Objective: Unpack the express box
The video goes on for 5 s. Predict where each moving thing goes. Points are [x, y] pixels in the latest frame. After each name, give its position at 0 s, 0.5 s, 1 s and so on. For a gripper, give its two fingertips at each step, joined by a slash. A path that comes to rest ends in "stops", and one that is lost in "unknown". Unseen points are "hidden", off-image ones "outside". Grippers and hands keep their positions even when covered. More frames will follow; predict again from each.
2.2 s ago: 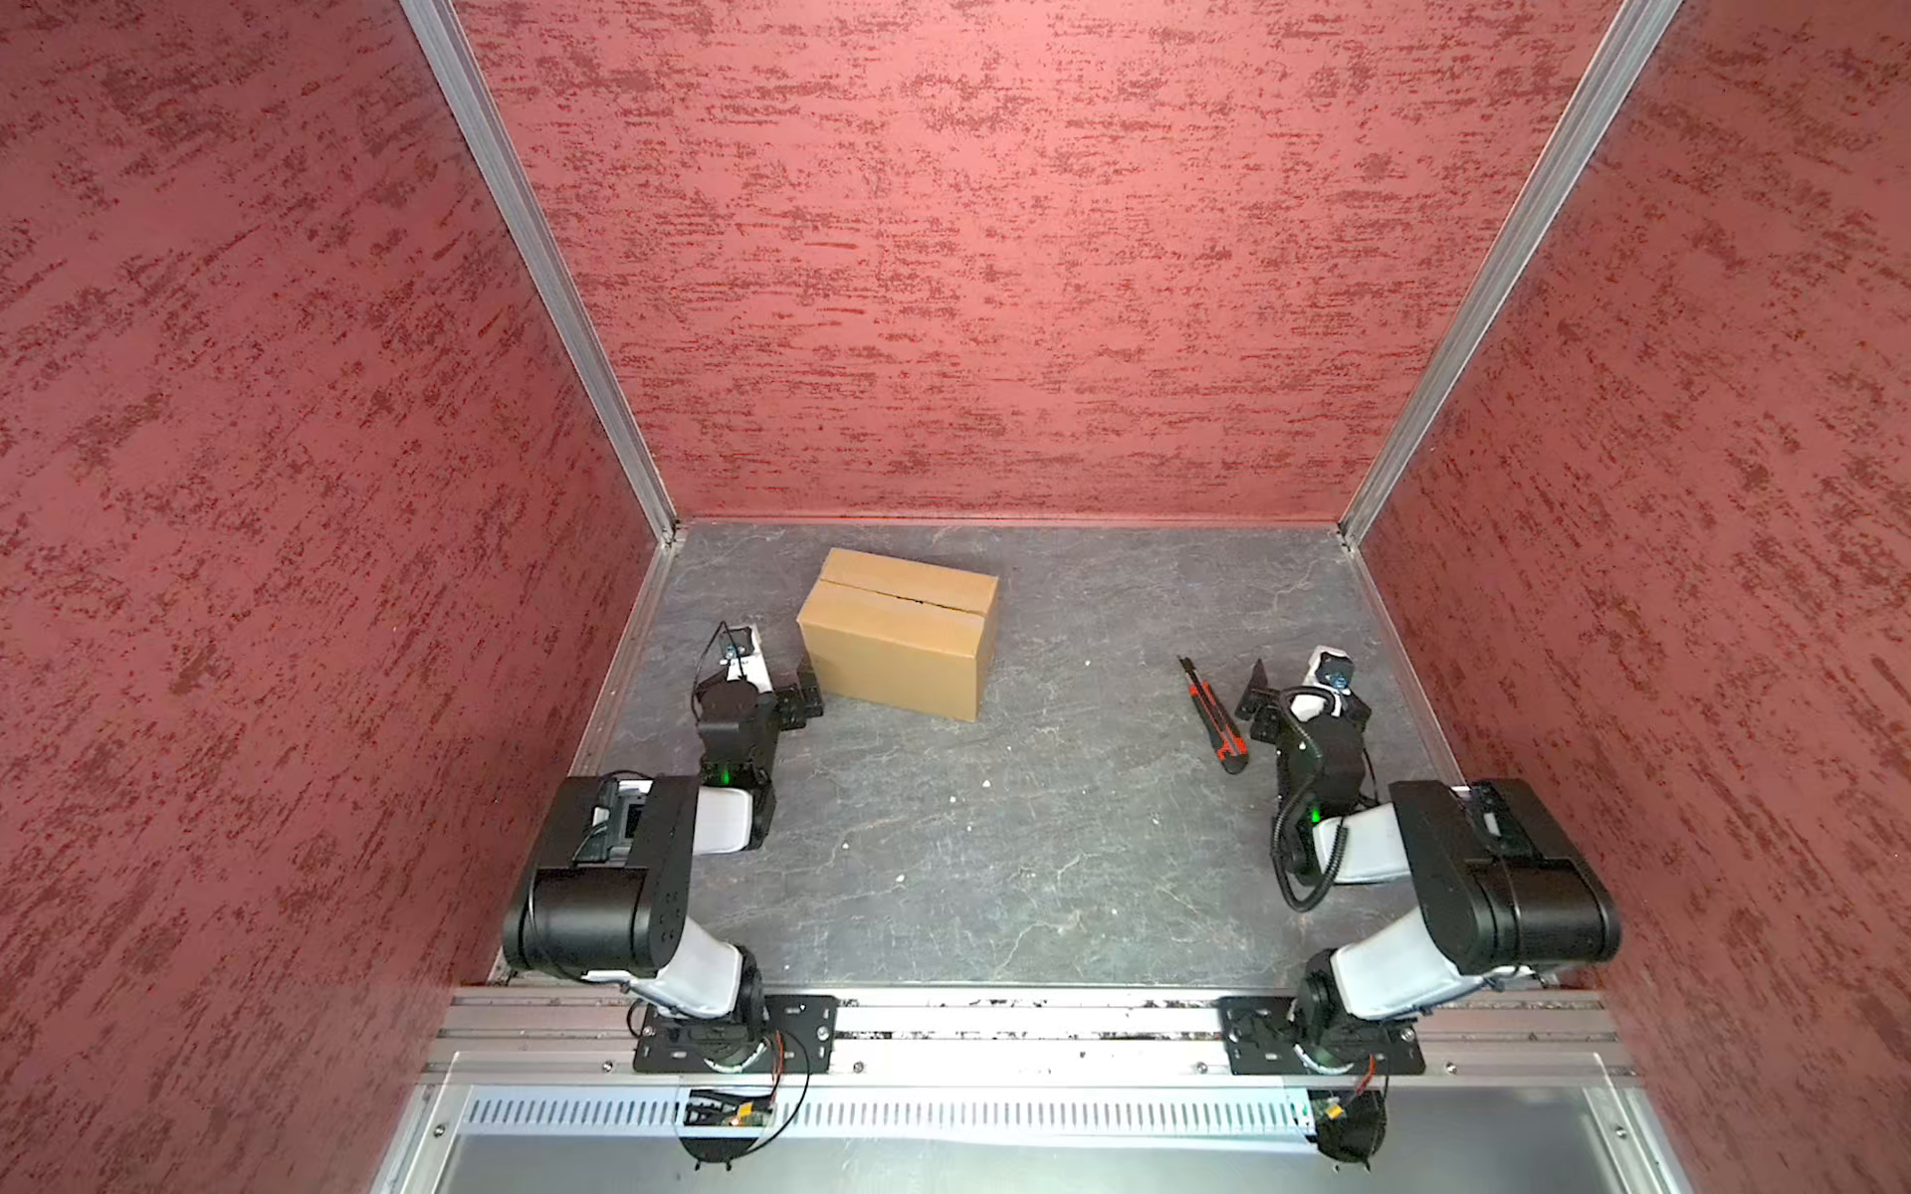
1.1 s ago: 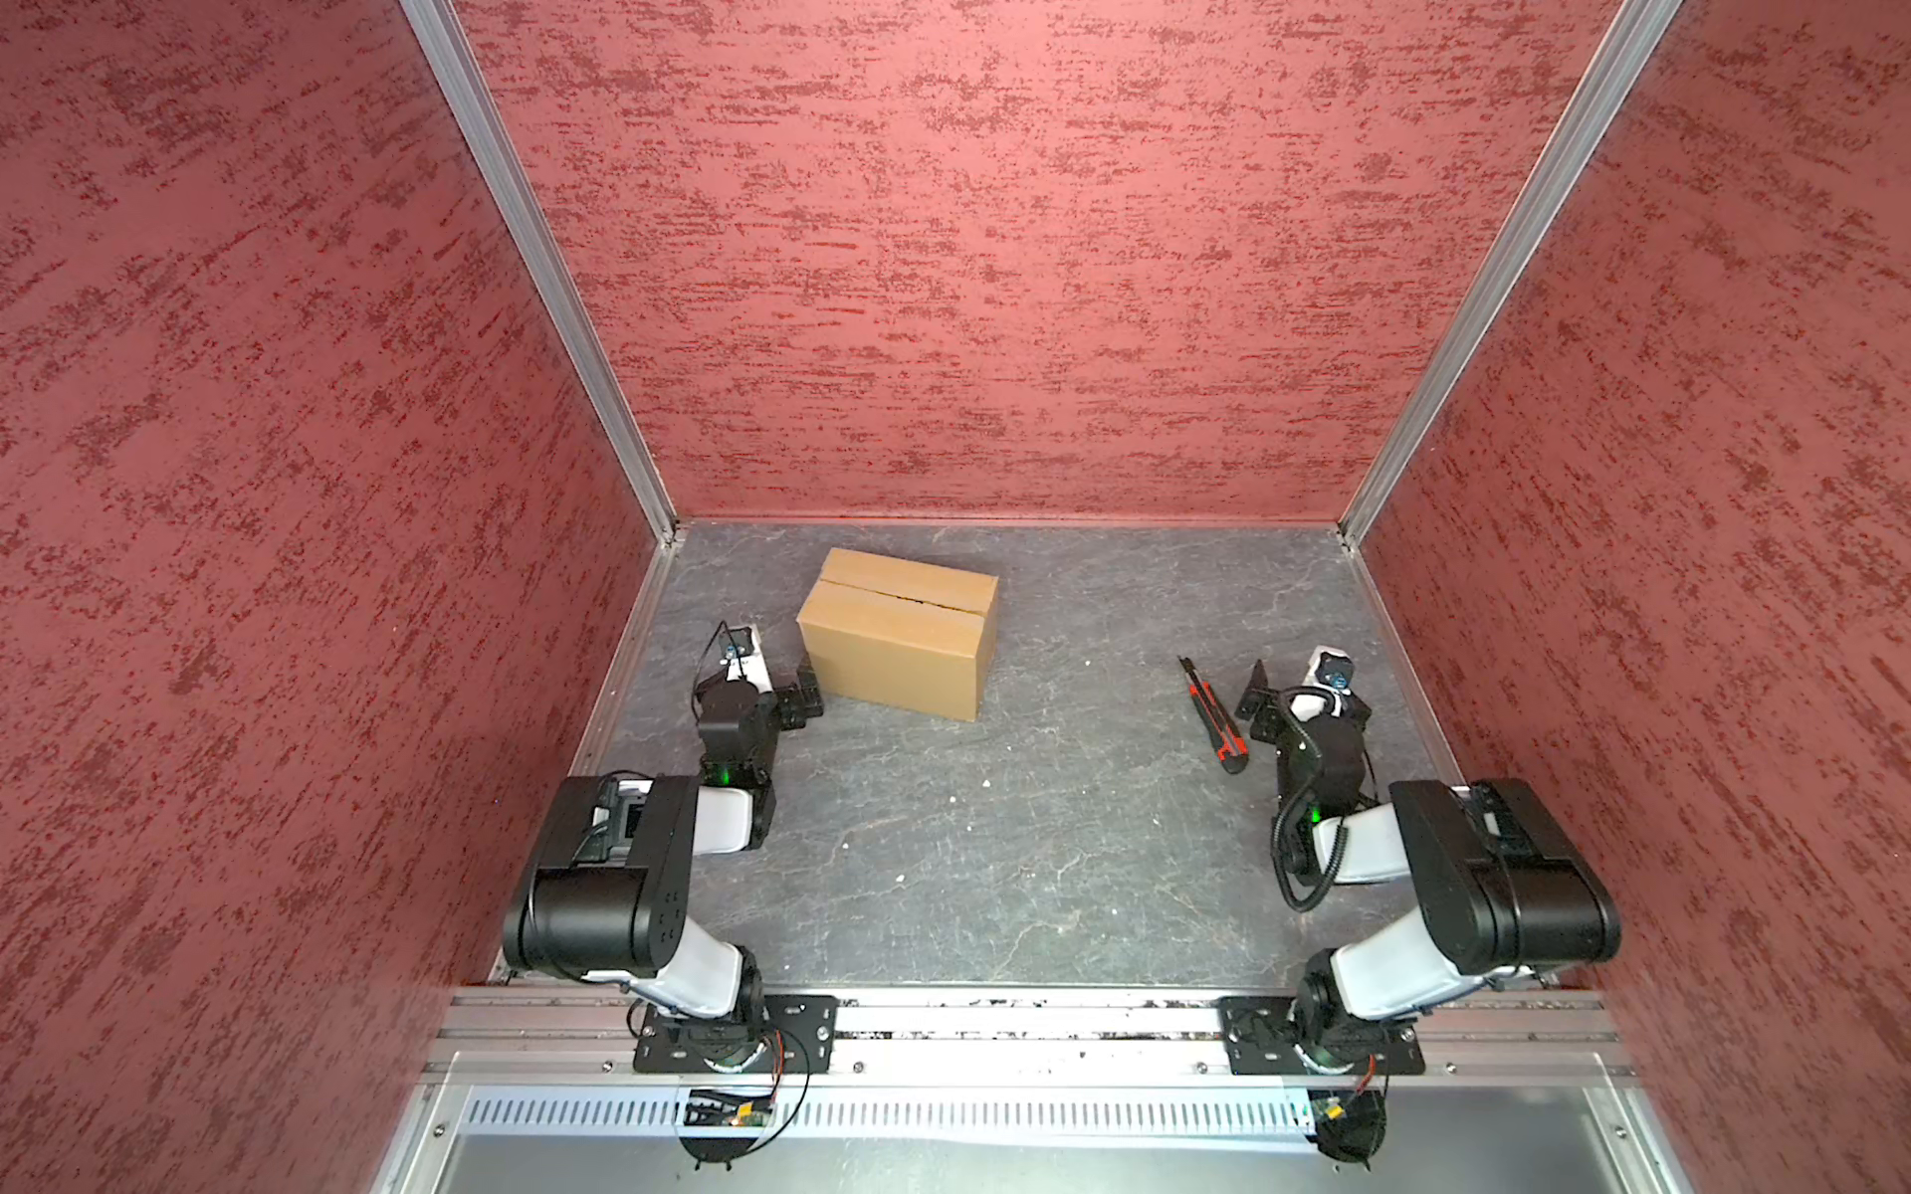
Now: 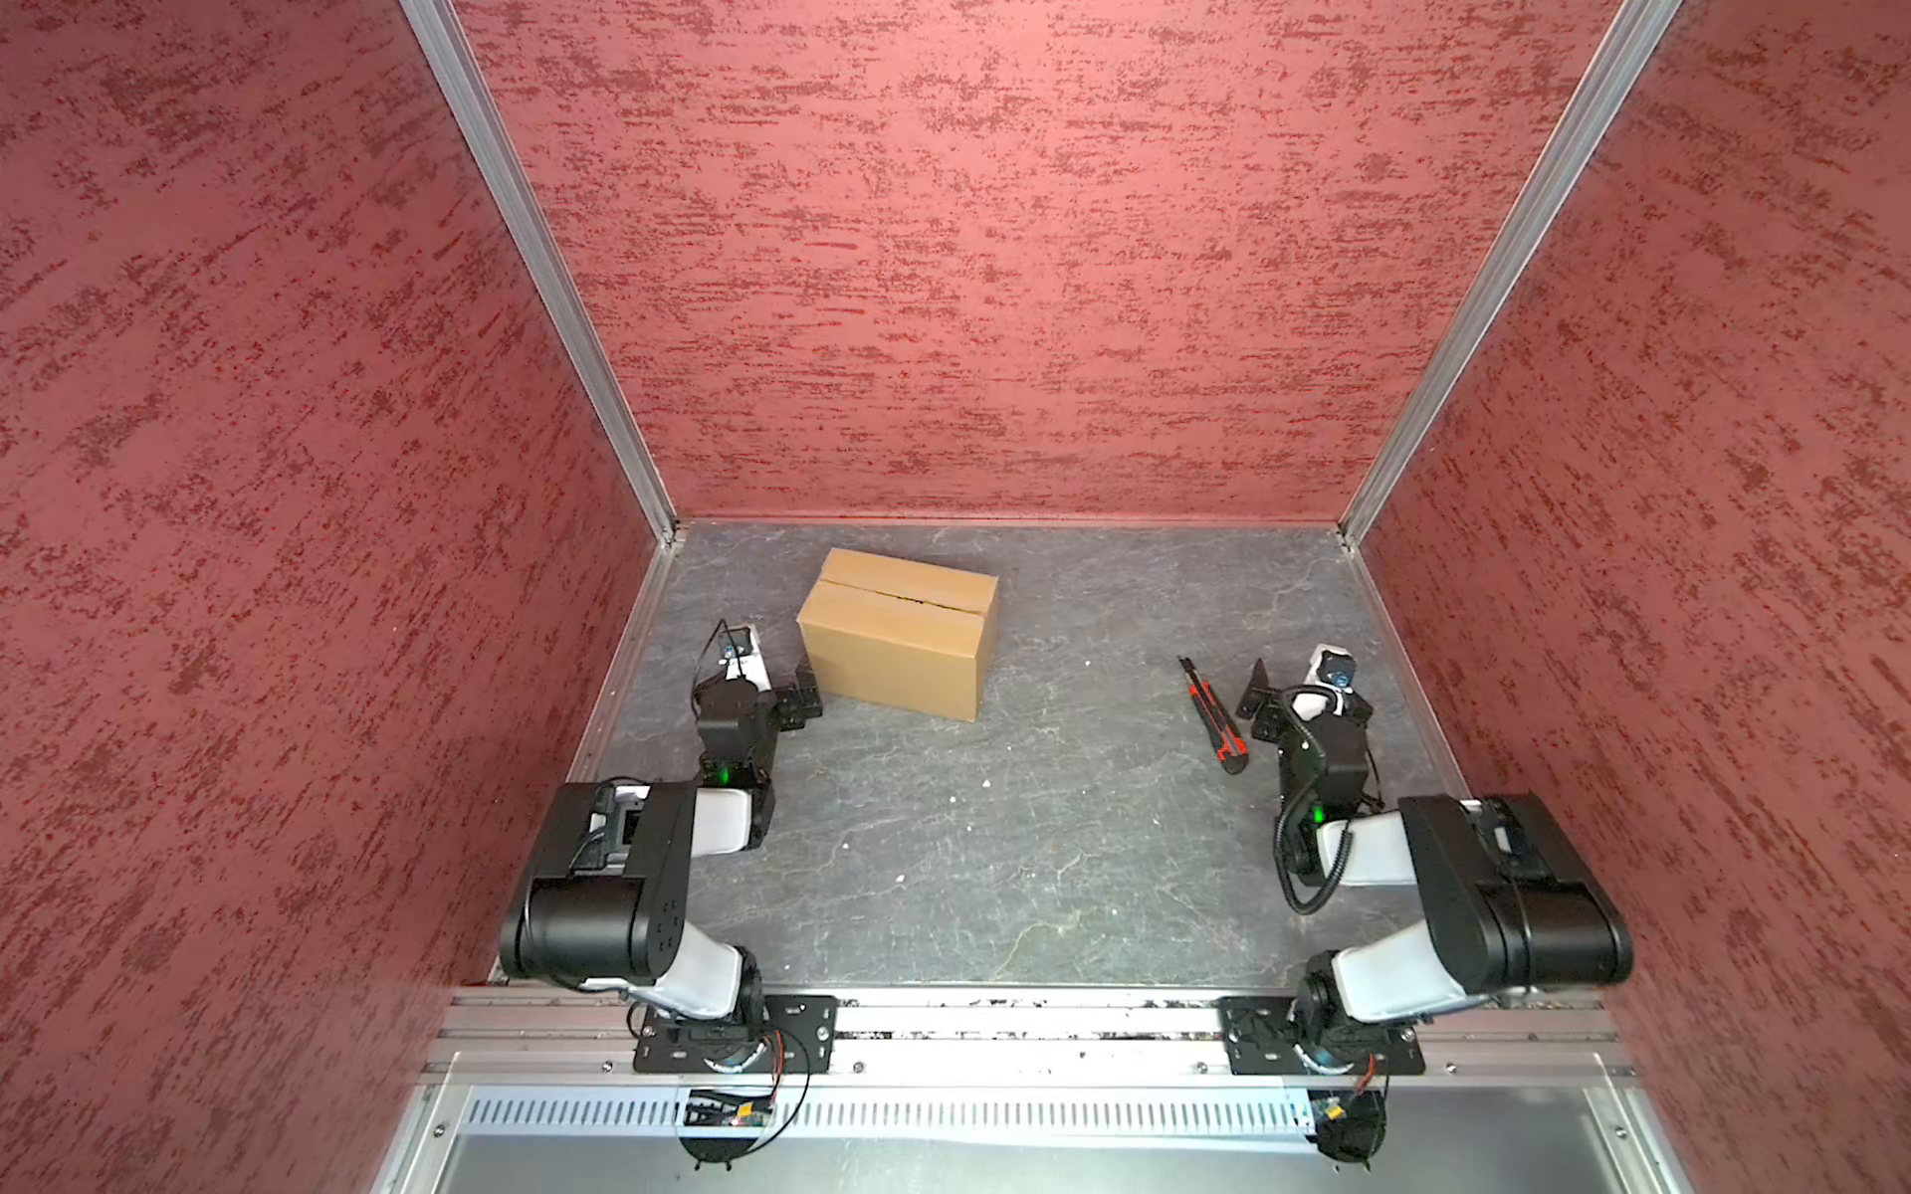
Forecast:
brown cardboard box: [899, 630] [899, 630] [899, 630] [899, 630] [899, 630] [899, 630] [899, 630] [889, 634] [887, 648] [910, 679] [930, 731]
robot's left gripper: [734, 668]/[804, 658] [687, 660]/[749, 624] [712, 687]/[772, 647] [735, 701]/[795, 662] [766, 702]/[795, 683] [795, 703]/[799, 700] [804, 701]/[805, 700] [809, 670]/[810, 669] [828, 669]/[829, 669] [858, 700]/[859, 700] [882, 772]/[884, 771]
robot's right gripper: [1263, 662]/[1337, 680] [1273, 598]/[1340, 629] [1212, 620]/[1276, 644] [1152, 606]/[1208, 621] [1108, 579]/[1154, 588] [1065, 548]/[1072, 549] [1001, 561]/[1001, 561] [972, 595]/[972, 595] [959, 637]/[959, 637] [973, 695]/[973, 695] [999, 746]/[1000, 746]

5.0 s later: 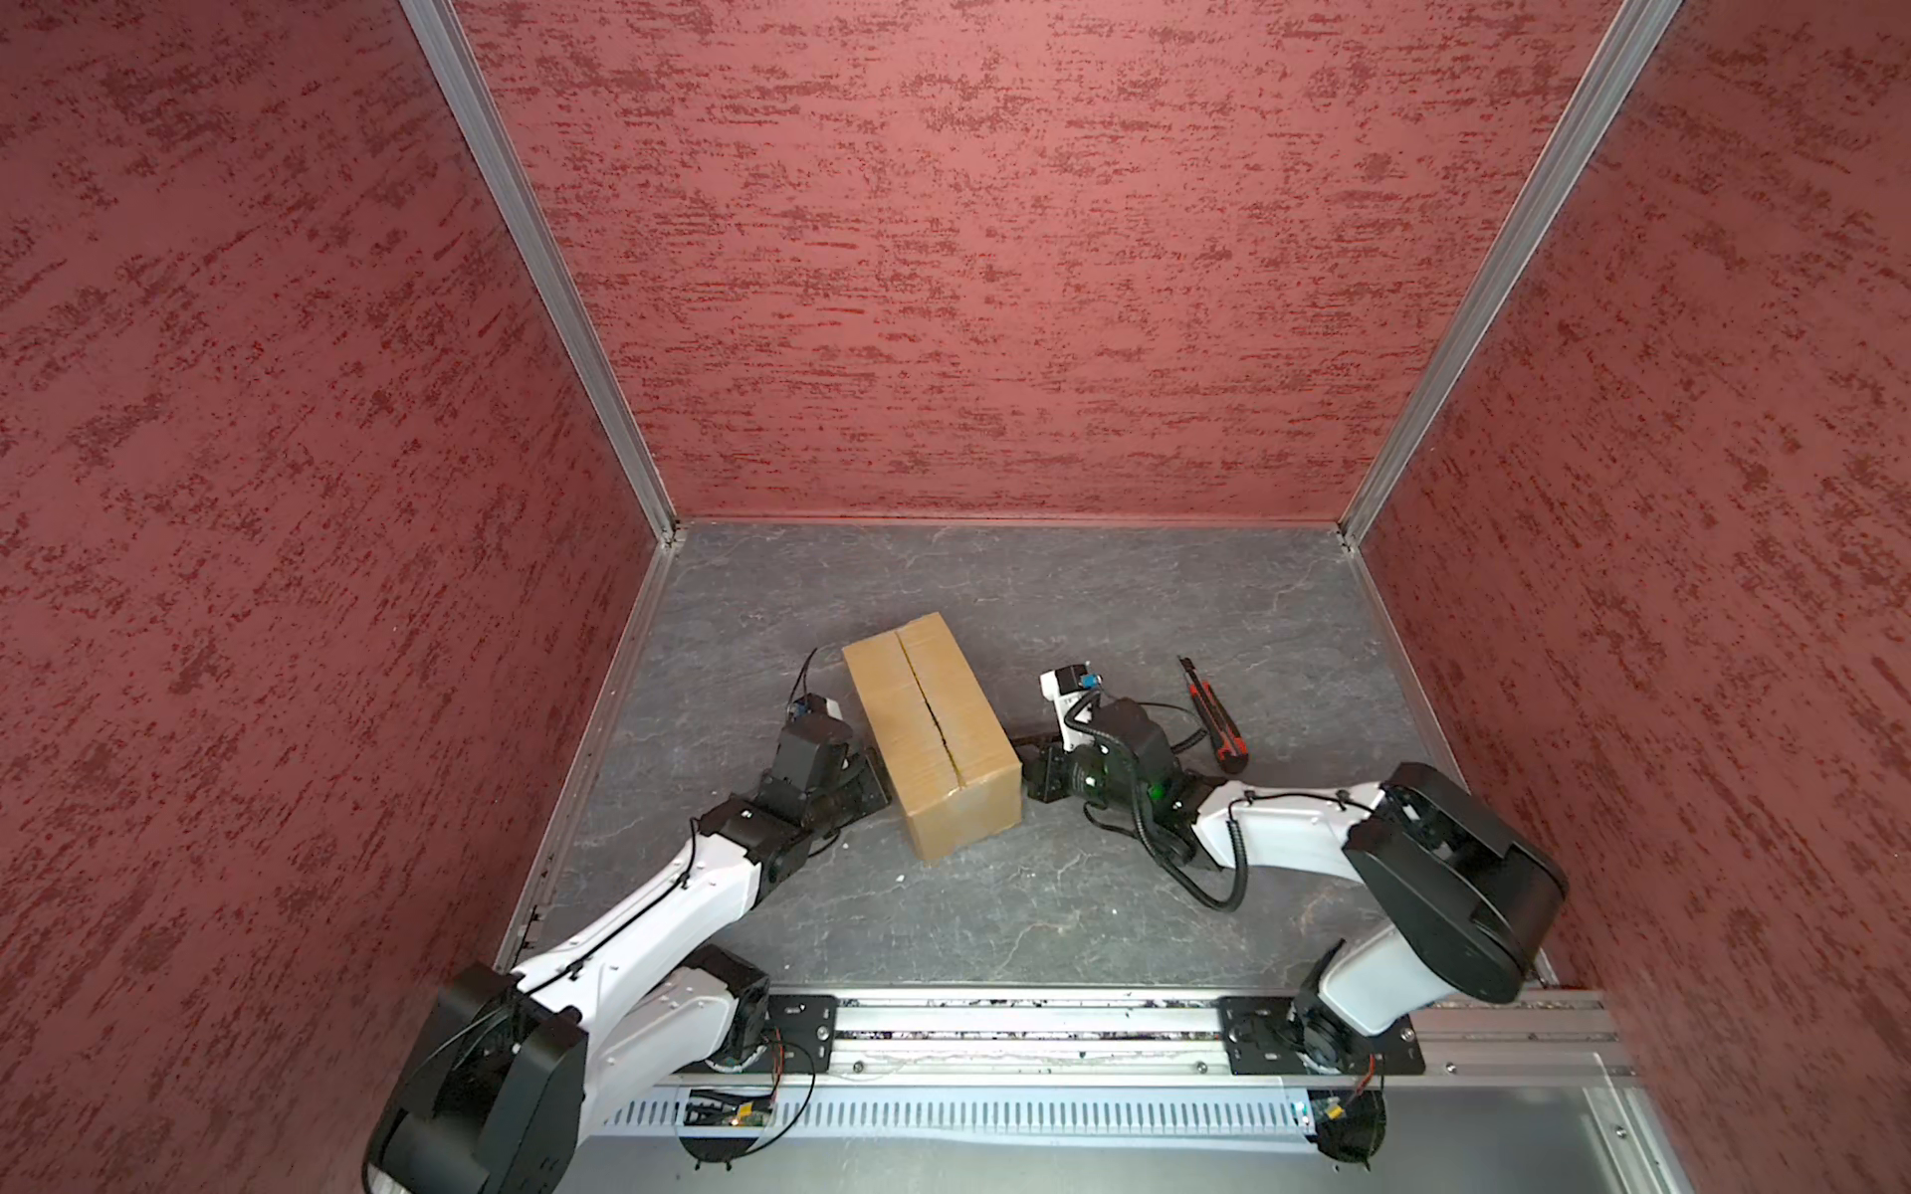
brown cardboard box: [932, 734] [938, 740] [938, 740] [938, 740] [944, 744] [959, 752] stops
robot's left gripper: [883, 775]/[885, 775] [883, 812]/[885, 811] [826, 769]/[833, 765] [862, 776]/[867, 773] [888, 787]/[892, 785] [903, 801]/[908, 799] [907, 807]/[912, 805] [907, 806]/[912, 803] [918, 816]/[926, 813] [861, 797]/[877, 789] [837, 781]/[854, 771]
robot's right gripper: [1001, 748]/[1003, 748] [1045, 763]/[1051, 762] [1056, 698]/[1070, 698] [993, 665]/[1004, 664] [984, 694]/[994, 693] [1000, 717]/[1012, 716] [1030, 704]/[1055, 706] [1119, 679]/[1161, 685] [1153, 687]/[1203, 694] [1184, 707]/[1237, 715] [1190, 716]/[1234, 722]

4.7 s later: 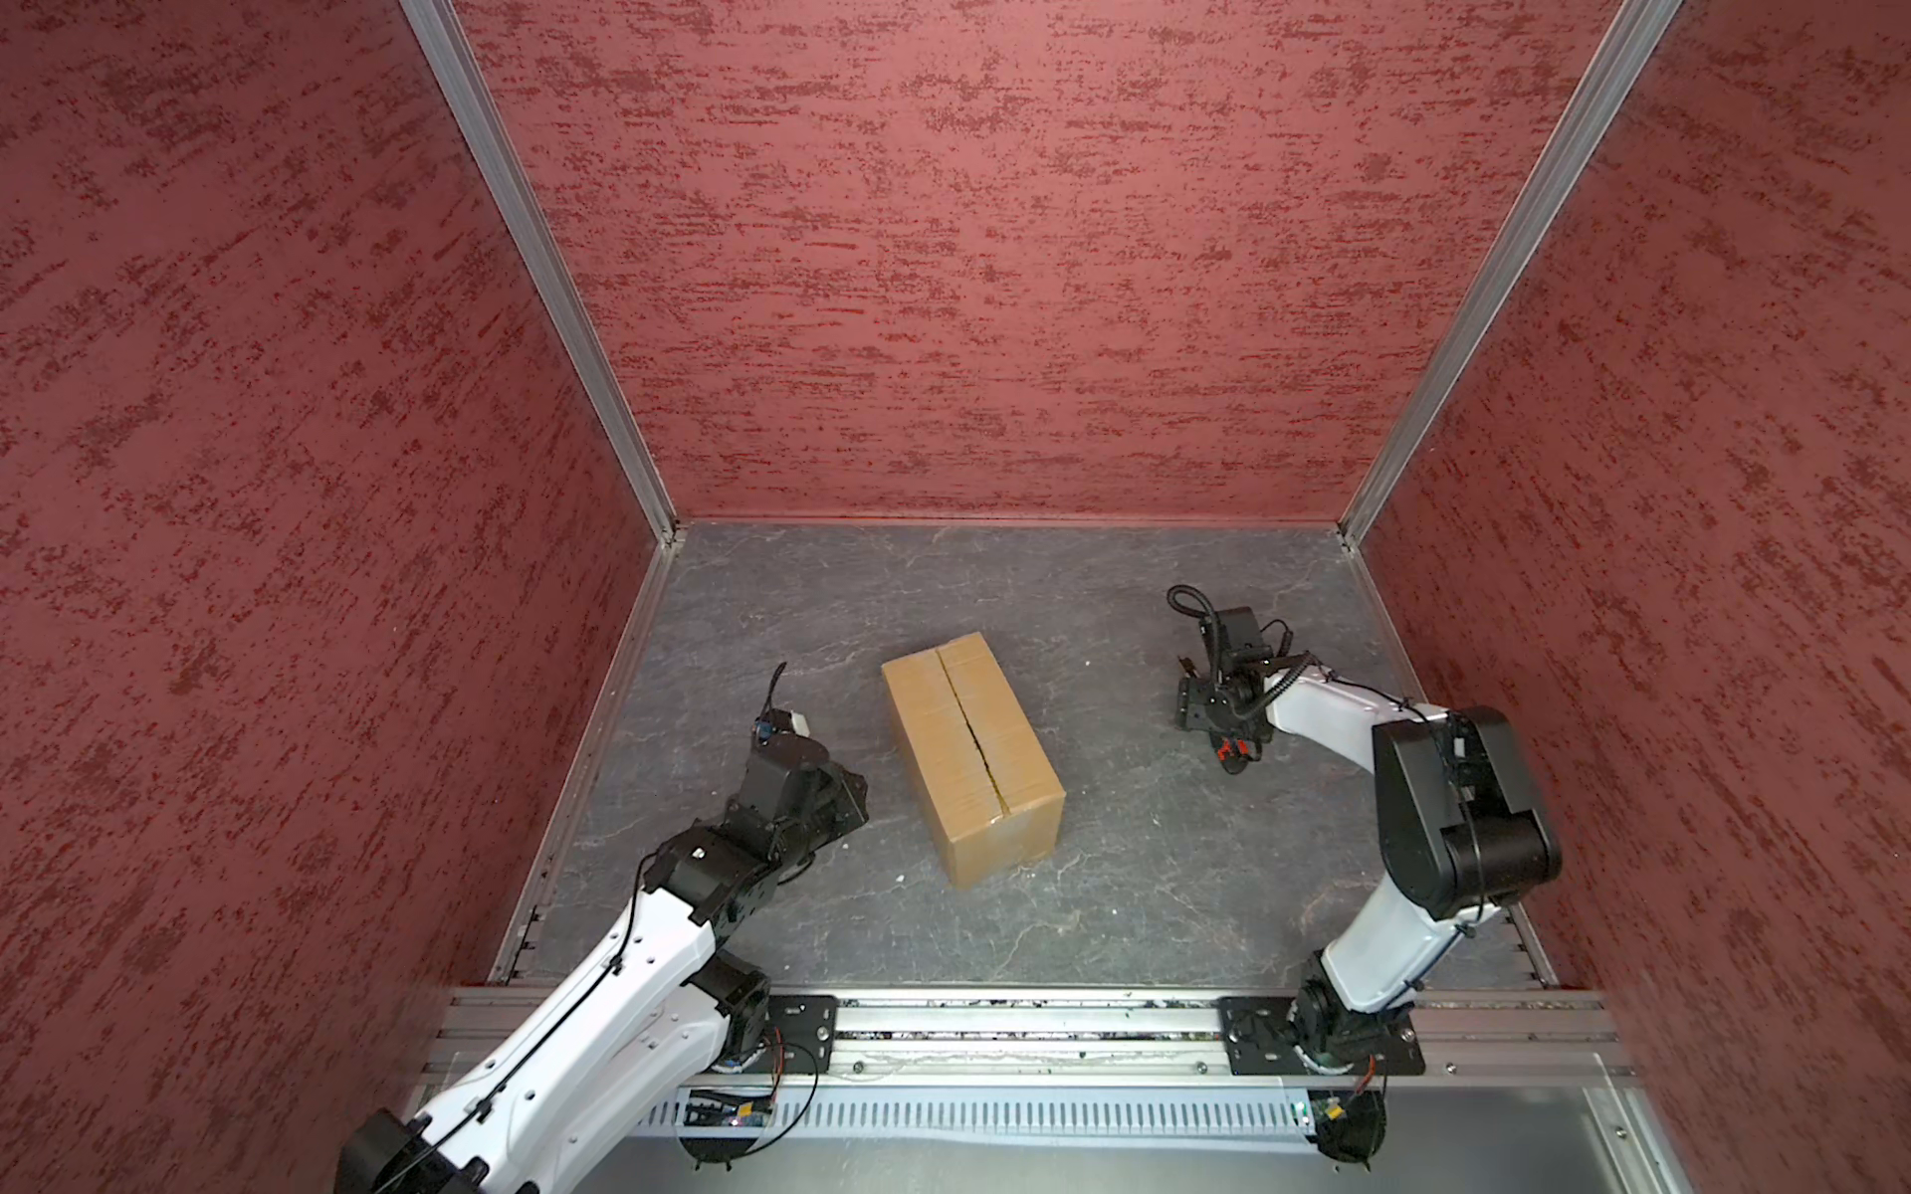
red and black utility knife: [1215, 716] [1208, 719] [1200, 711] [1183, 685] [1158, 648] [1138, 655] [1122, 660] stops
robot's left gripper: [847, 792]/[864, 783] [834, 773]/[852, 763] [836, 738]/[857, 728] [896, 681]/[926, 672] [1004, 650]/[1036, 647] [1079, 640]/[1105, 636] [1102, 642]/[1125, 637] [1115, 633]/[1130, 629] stops
robot's right gripper: [1189, 712]/[1239, 720] [1188, 717]/[1228, 724] [1194, 723]/[1218, 728] [1190, 714]/[1215, 718] [1147, 658]/[1174, 657] [1123, 669]/[1149, 665] [1111, 674]/[1137, 669] [1100, 676]/[1126, 669] stops

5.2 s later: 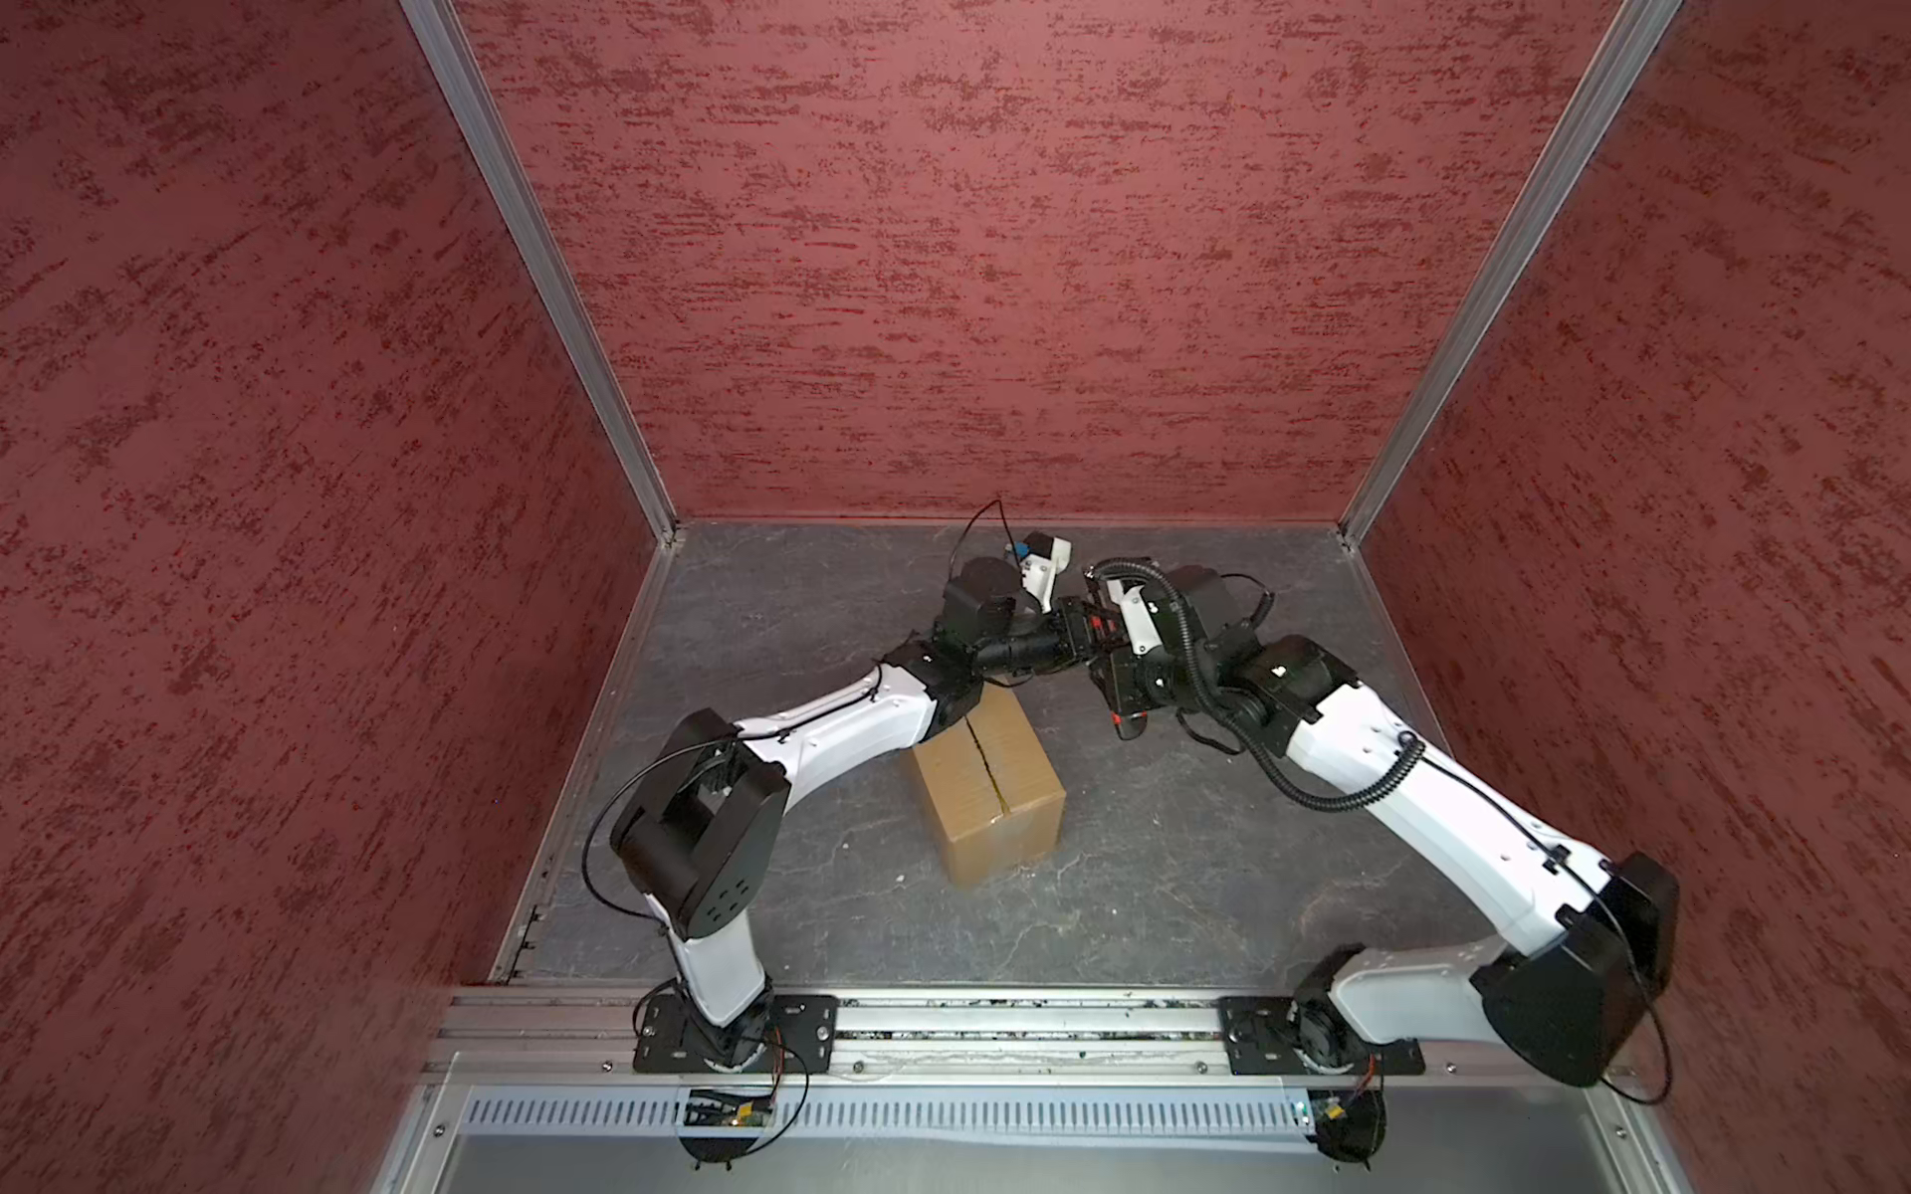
red and black utility knife: [1111, 657] [1119, 668] [1152, 726] [1160, 841] [1148, 910] [1125, 919] [1106, 917] [1101, 916] stops
robot's left gripper: [1127, 627]/[1132, 624] [1122, 634]/[1134, 628] [1040, 635]/[1061, 629] [932, 674]/[963, 667] [866, 715]/[934, 700] [858, 722]/[926, 706] [867, 725]/[931, 709] stops
robot's right gripper: [1092, 670]/[1121, 664] [1097, 675]/[1123, 669] [1138, 728]/[1166, 723] [1138, 849]/[1169, 842] [1125, 919]/[1157, 908] [1102, 926]/[1133, 916] [1083, 930]/[1114, 920] [1078, 930]/[1109, 920] stops

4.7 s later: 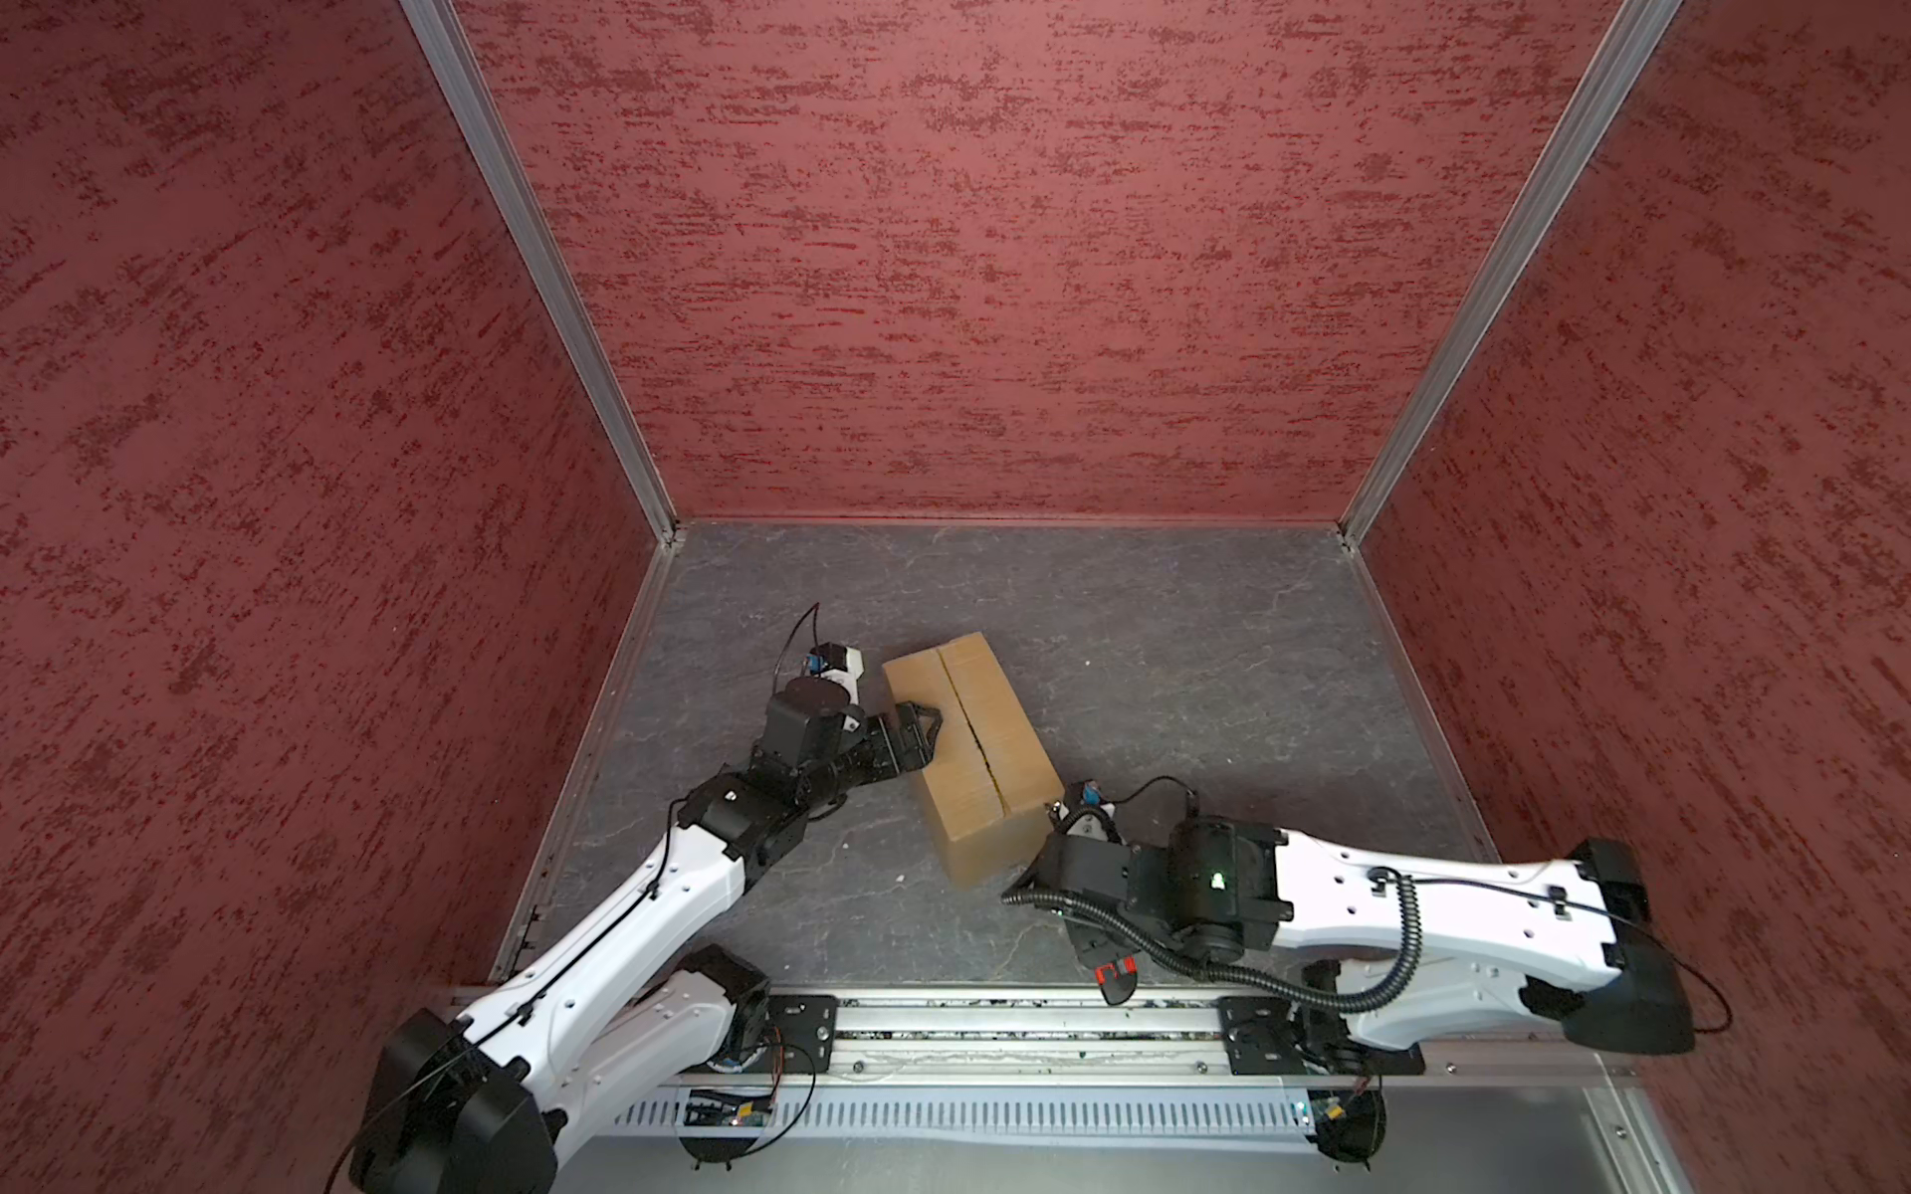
red and black utility knife: [1090, 910] [1088, 909] [1088, 904] [1084, 876] [1074, 842] [1069, 830] [1069, 830] [1069, 830] [1070, 831] [1079, 856] [1093, 907]
robot's left gripper: [876, 733]/[938, 717] [878, 733]/[939, 716] [876, 733]/[938, 717] [889, 715]/[937, 711] [977, 738]/[1018, 764] [995, 725]/[1037, 751] [1002, 714]/[1037, 734] [1007, 713]/[1015, 717] [977, 700]/[978, 700] [882, 681]/[912, 681] [878, 678]/[925, 671]
robot's right gripper: [1072, 922]/[1102, 911] [1069, 919]/[1099, 908] [1073, 919]/[1103, 908] [1068, 891]/[1099, 880] [1054, 848]/[1085, 836] [1045, 843]/[1075, 830] [1044, 844]/[1074, 831] [1043, 844]/[1073, 831] [1040, 841]/[1070, 828] [1063, 861]/[1093, 849] [1079, 918]/[1110, 905]

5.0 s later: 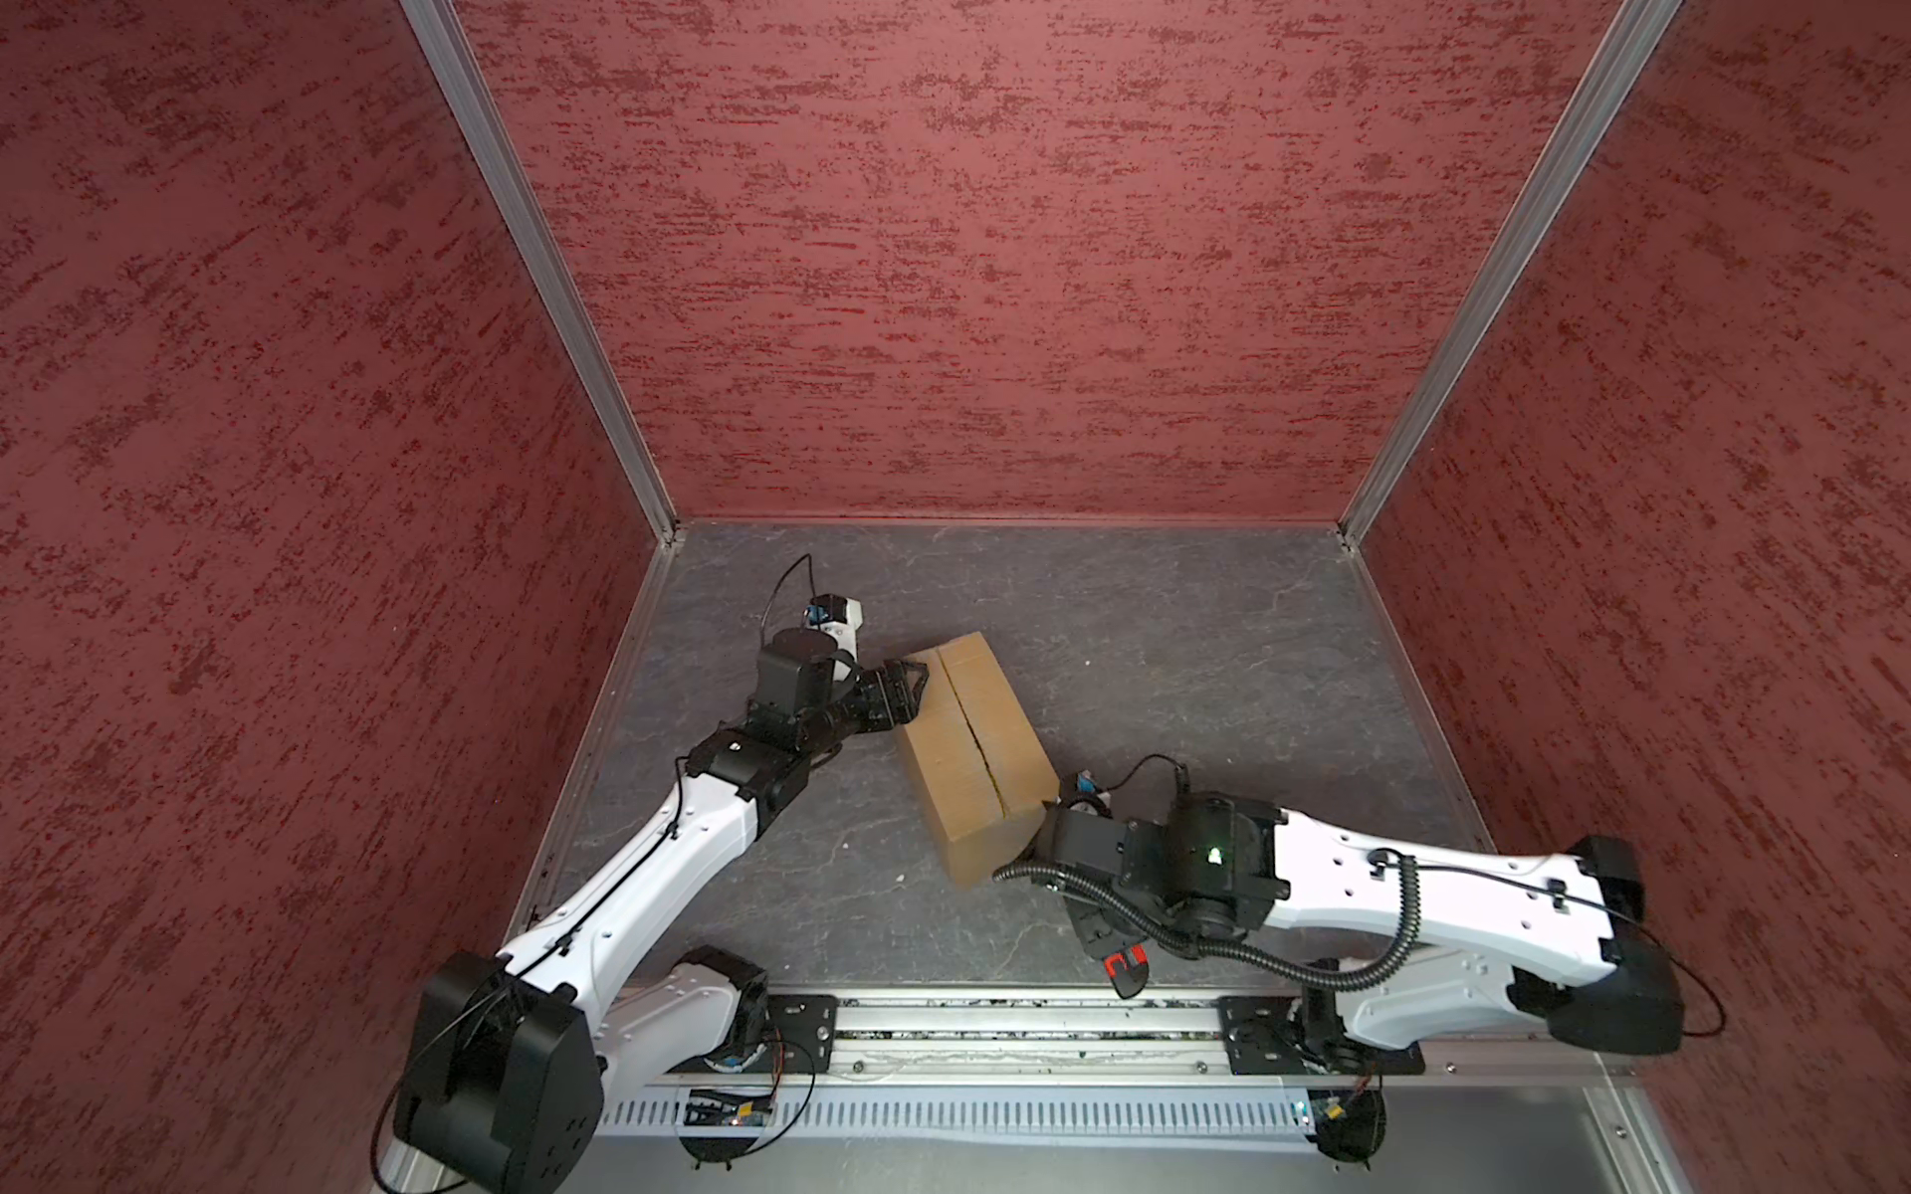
robot's left gripper: [878, 678]/[925, 671] [880, 678]/[940, 665] [886, 678]/[944, 665] [888, 677]/[945, 664] [889, 679]/[946, 666] [895, 686]/[951, 673] [901, 687]/[958, 675] [908, 692]/[964, 681] [915, 698]/[971, 687] [926, 712]/[982, 701] [932, 717]/[989, 707]

